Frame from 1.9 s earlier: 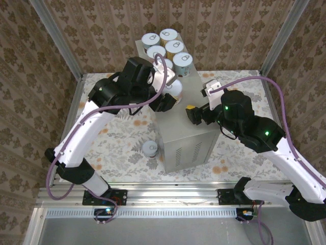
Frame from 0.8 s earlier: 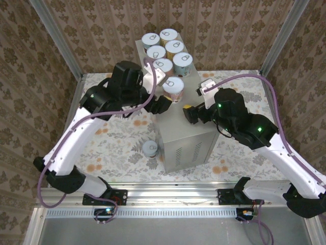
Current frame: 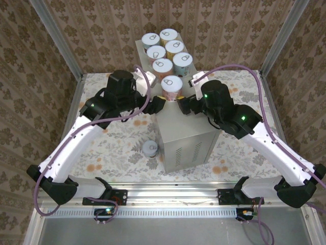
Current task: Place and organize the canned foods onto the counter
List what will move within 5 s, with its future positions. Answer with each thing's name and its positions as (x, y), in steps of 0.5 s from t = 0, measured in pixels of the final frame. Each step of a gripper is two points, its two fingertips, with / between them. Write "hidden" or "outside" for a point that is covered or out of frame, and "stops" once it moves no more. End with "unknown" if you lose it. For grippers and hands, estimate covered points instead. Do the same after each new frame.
robot's left gripper: (150, 88)/(164, 99) (146, 84)/(160, 94) (145, 83)/(159, 92) (146, 83)/(160, 91) (137, 82)/(155, 91) (114, 104)/(134, 111) (118, 136)/(136, 141) (132, 153)/(148, 159) (137, 153)/(154, 160) (143, 151)/(157, 157) (143, 147)/(154, 151)
robot's right gripper: (182, 97)/(204, 86) (182, 94)/(204, 84) (182, 93)/(203, 83) (182, 92)/(204, 83) (183, 92)/(205, 83) (196, 103)/(218, 90) (193, 131)/(205, 109) (188, 138)/(197, 115) (181, 138)/(191, 114) (181, 137)/(192, 113) (187, 114)/(206, 98)

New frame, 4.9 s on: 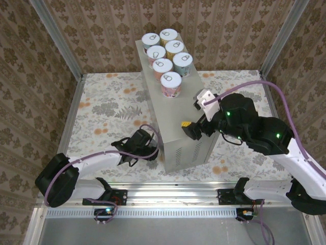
light blue-labelled can: (150, 146) (141, 137) (135, 131) (134, 130) (133, 128) (133, 128) (133, 128) (133, 126) (133, 118) (134, 111) (150, 117)
robot's left gripper: (143, 147)/(155, 151) (136, 144)/(148, 147) (127, 129)/(140, 132) (126, 130)/(139, 133) (126, 130)/(138, 133) (126, 130)/(138, 133) (126, 129)/(138, 132) (126, 129)/(138, 132) (125, 122)/(137, 126) (128, 110)/(139, 118) (145, 115)/(151, 129)
robot's right gripper: (184, 121)/(201, 102) (194, 94)/(215, 84) (190, 85)/(211, 78) (187, 85)/(206, 78) (185, 86)/(204, 78) (184, 86)/(203, 78) (184, 86)/(202, 77) (183, 86)/(201, 77) (185, 87)/(203, 78) (198, 97)/(216, 85) (189, 129)/(197, 106)

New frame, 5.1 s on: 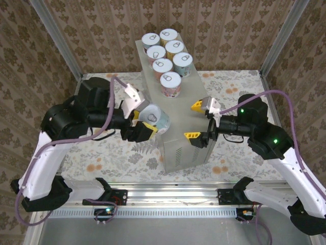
light blue-labelled can: (154, 119) (171, 122) (175, 118) (178, 115) (188, 111) (195, 107) (196, 106) (196, 103) (194, 92) (193, 82) (192, 81)
robot's left gripper: (150, 116)/(156, 130) (167, 119)/(172, 133) (170, 116)/(175, 131) (173, 106)/(180, 127) (173, 99)/(182, 122) (150, 95)/(162, 118) (145, 96)/(159, 116) (142, 96)/(155, 116) (138, 98)/(152, 116) (134, 98)/(149, 116) (134, 98)/(148, 116)
robot's right gripper: (185, 133)/(192, 109) (176, 138)/(181, 113) (176, 131)/(180, 115) (179, 127)/(185, 112) (188, 122)/(195, 109) (191, 118)/(201, 104) (191, 118)/(204, 102) (191, 112)/(204, 97) (188, 98)/(200, 87) (188, 88)/(201, 80) (187, 87)/(200, 78)

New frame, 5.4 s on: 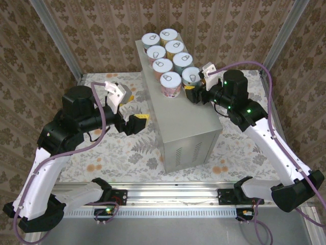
robot's right gripper: (187, 87)/(199, 78) (185, 86)/(198, 77) (184, 87)/(199, 76) (193, 94)/(210, 81) (209, 91)/(228, 82) (211, 76)/(230, 71) (205, 65)/(223, 60) (200, 60)/(217, 54) (197, 56)/(213, 49) (195, 57)/(210, 50) (193, 58)/(208, 50)

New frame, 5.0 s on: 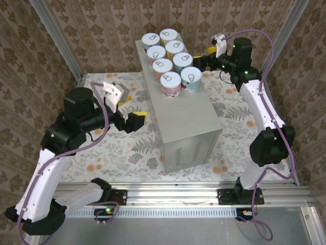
robot's right gripper: (193, 58)/(208, 50) (193, 58)/(207, 50) (193, 59)/(207, 50) (193, 59)/(206, 51) (194, 59)/(209, 51) (207, 77)/(225, 69) (206, 94)/(222, 81) (196, 92)/(211, 80) (195, 88)/(211, 76) (199, 87)/(216, 76) (207, 84)/(226, 76)

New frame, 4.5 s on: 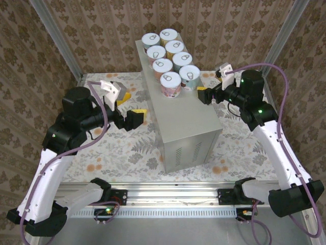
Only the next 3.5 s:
robot's left gripper: (131, 96)/(146, 111) (133, 95)/(148, 108) (140, 98)/(156, 111) (100, 105)/(122, 107) (90, 120)/(110, 118) (91, 119)/(109, 118) (97, 120)/(114, 120) (96, 117)/(114, 116)
robot's right gripper: (199, 87)/(216, 76) (207, 84)/(226, 76) (217, 88)/(237, 84) (220, 118)/(239, 116) (218, 117)/(236, 116) (217, 115)/(235, 114) stops

